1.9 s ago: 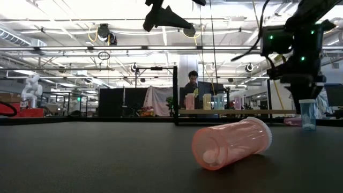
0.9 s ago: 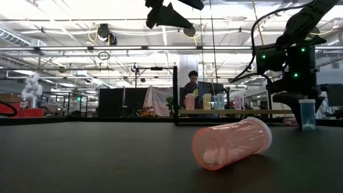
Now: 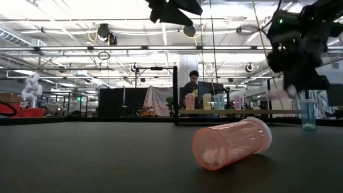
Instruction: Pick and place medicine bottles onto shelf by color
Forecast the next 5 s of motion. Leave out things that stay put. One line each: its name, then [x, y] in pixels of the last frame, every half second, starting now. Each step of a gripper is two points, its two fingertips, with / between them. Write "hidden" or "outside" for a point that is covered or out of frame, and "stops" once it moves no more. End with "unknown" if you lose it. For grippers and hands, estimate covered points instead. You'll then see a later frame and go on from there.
purple medicine bottle: [281, 93] [243, 33] [240, 29] [235, 30] [230, 30] [224, 30] [215, 104] [213, 122] [213, 122] [213, 121] [217, 92]
left gripper: [192, 24]/[202, 14] [212, 21]/[216, 23] [232, 27]/[236, 35] [229, 29]/[234, 37] [226, 31]/[231, 38] [225, 27]/[229, 31] [210, 27]/[216, 29] [206, 83]/[216, 81] [208, 111]/[217, 112] [210, 122]/[216, 125] [217, 91]/[223, 93]
right gripper: [287, 90]/[294, 94] [247, 21]/[249, 38] [244, 17]/[243, 36] [241, 20]/[243, 33] [238, 23]/[242, 30] [236, 13]/[241, 13] outside [223, 5]/[230, 0] [227, 4]/[234, 0] [229, 3]/[236, 0] outside

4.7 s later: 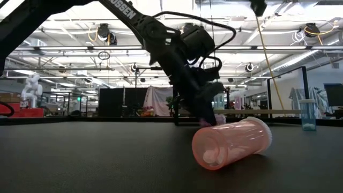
purple medicine bottle: [213, 121] [220, 61] [223, 4] hidden hidden [223, 5] [230, 36] [240, 81] [241, 98] [241, 102] [241, 102]
left gripper: [210, 122]/[215, 124] [222, 58]/[227, 60] [227, 0]/[232, 1] outside outside [223, 17]/[230, 3] [208, 21]/[216, 8] [186, 27]/[196, 17] [185, 31]/[194, 23] [183, 33]/[193, 26] [183, 34]/[192, 27]
right gripper: outside outside outside outside outside [223, 0]/[229, 2] [229, 31]/[234, 32] [236, 77]/[241, 76] [237, 94]/[243, 93] [236, 97]/[244, 96] [234, 87]/[242, 88]

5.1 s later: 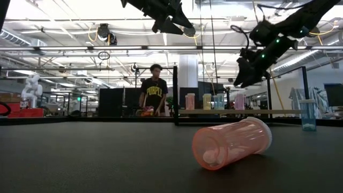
salmon-pink medicine bottle: [232, 143] [232, 143] [232, 143] [232, 143] [232, 143] [232, 143] [226, 143] [198, 140] [176, 139] [172, 135] [179, 125]
left gripper: [183, 34]/[192, 27] [183, 35]/[191, 28] [187, 27]/[196, 15] [200, 21]/[208, 15] [215, 26]/[223, 30] [212, 40]/[229, 36] [199, 39]/[230, 14] [179, 96]/[229, 87] [163, 131]/[218, 132] [161, 130]/[202, 132] [174, 121]/[201, 124]
right gripper: [234, 85]/[241, 87] [235, 50]/[243, 56] outside outside outside outside outside outside outside outside outside

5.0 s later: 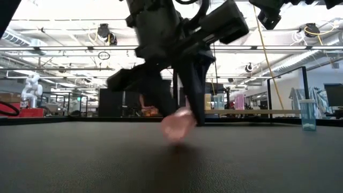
salmon-pink medicine bottle: [179, 125] hidden hidden hidden hidden hidden hidden [232, 13] [228, 23] [224, 33] [222, 34]
left gripper: [174, 121]/[201, 124] outside outside outside outside outside outside [225, 4]/[232, 3] [221, 13]/[229, 10] [217, 23]/[225, 18] [215, 26]/[224, 20]
right gripper: outside outside outside [236, 1]/[252, 0] [235, 0]/[250, 0] [235, 3]/[248, 2] [233, 16]/[242, 12] [231, 28]/[237, 22] [227, 37]/[232, 32] [223, 45]/[227, 41] [221, 46]/[225, 42]

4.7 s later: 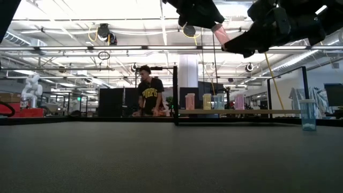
salmon-pink medicine bottle: [222, 36] [221, 33] [216, 35] [207, 41] [198, 47] [198, 68] [199, 83] [195, 93] [203, 78] [212, 59] [218, 50]
left gripper: [215, 26]/[223, 21] [215, 26]/[224, 20] [211, 30]/[218, 24] [203, 36]/[209, 32] [195, 42]/[200, 41] [197, 62]/[201, 62] [198, 77]/[202, 78] [194, 86]/[198, 87] [202, 71]/[205, 72] [211, 52]/[215, 52] [216, 43]/[221, 43]
right gripper: [222, 49]/[226, 45] [221, 44]/[224, 40] [221, 41]/[225, 39] [223, 39]/[227, 39] [225, 36]/[229, 40] [224, 37]/[230, 43] [226, 42]/[231, 47] [226, 43]/[232, 48] [223, 47]/[228, 51] [220, 50]/[224, 55] [218, 46]/[223, 51]

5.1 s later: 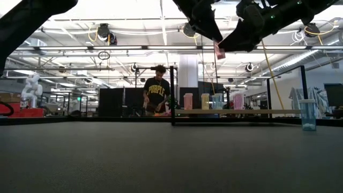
salmon-pink medicine bottle: [219, 48] [219, 42] [218, 5] hidden hidden hidden hidden hidden hidden hidden [214, 2]
left gripper: [217, 41]/[222, 41] [215, 37]/[223, 33] [203, 4]/[213, 0] [218, 6]/[221, 0] [222, 0]/[224, 0] [222, 1]/[224, 0] [222, 1]/[224, 0] [222, 1]/[224, 0] [222, 1]/[224, 0] [220, 3]/[223, 0] [216, 6]/[222, 0]
right gripper: [218, 46]/[223, 50] [218, 40]/[221, 45] [216, 4]/[221, 9] outside outside [219, 0]/[224, 0] outside outside outside outside [217, 0]/[223, 0]

